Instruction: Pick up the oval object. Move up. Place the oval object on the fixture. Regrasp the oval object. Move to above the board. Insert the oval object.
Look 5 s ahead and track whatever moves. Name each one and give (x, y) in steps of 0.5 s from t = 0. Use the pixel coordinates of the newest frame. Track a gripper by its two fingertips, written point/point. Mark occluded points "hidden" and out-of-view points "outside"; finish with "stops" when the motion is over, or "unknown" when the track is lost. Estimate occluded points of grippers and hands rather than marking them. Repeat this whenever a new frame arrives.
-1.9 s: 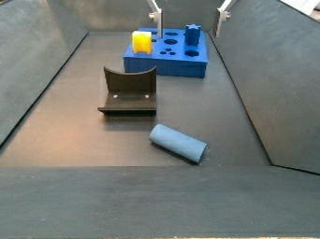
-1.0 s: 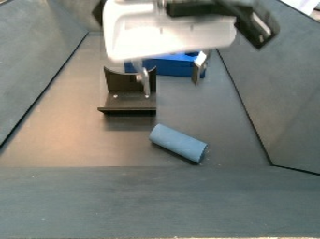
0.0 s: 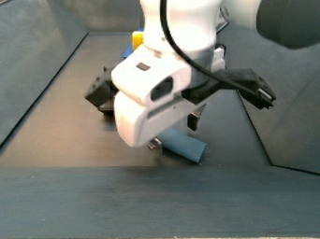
light blue oval peg: (178, 144) (183, 140) (182, 140) (184, 141) (186, 130) (189, 114) (190, 95) (187, 65) (183, 36) (168, 9) (161, 4)
gripper: (160, 151)/(189, 129) (170, 149)/(187, 134) (171, 145)/(183, 135) (172, 147)/(184, 137) (172, 136)/(185, 126) (172, 121)/(186, 110) (174, 101)/(189, 91) (177, 74)/(193, 64) (163, 43)/(183, 38) (154, 15)/(174, 14) (151, 8)/(170, 8)

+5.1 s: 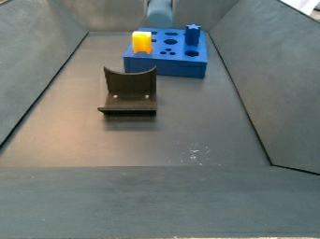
light blue oval peg: (160, 4) (143, 19) (132, 24) (130, 43) (129, 59) (128, 76) (128, 85) stops
gripper: (148, 14)/(167, 15) (132, 22)/(152, 23) (120, 21)/(139, 22) (121, 43)/(139, 43) (121, 71)/(137, 71) (111, 81)/(146, 81) (106, 60)/(144, 59) (103, 35)/(144, 34) (105, 6)/(146, 4) (104, 9)/(146, 5) (104, 11)/(146, 5)

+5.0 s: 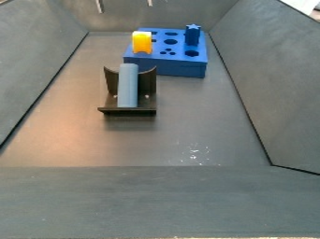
light blue oval peg: (128, 85) (128, 85) (128, 85) (128, 85) (128, 85) (128, 85) (128, 85) (130, 85) (126, 74) (118, 53) (111, 29)
gripper: (104, 11)/(146, 5) (104, 10)/(147, 6) (104, 8)/(149, 5) (103, 6)/(149, 3) (110, 35)/(152, 32) (113, 63)/(151, 60) (113, 80)/(149, 78) (113, 80)/(149, 78) (118, 70)/(135, 70) (109, 46)/(129, 46) (100, 11)/(123, 12)

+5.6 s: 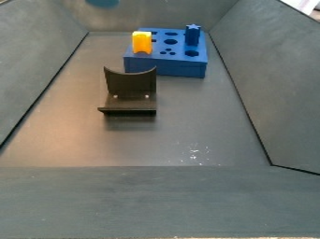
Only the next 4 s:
light blue oval peg: (102, 1) hidden hidden hidden hidden hidden (158, 6) (170, 15) (178, 20)
gripper: outside outside outside outside outside outside outside (163, 9)/(175, 10) (171, 17)/(182, 17)

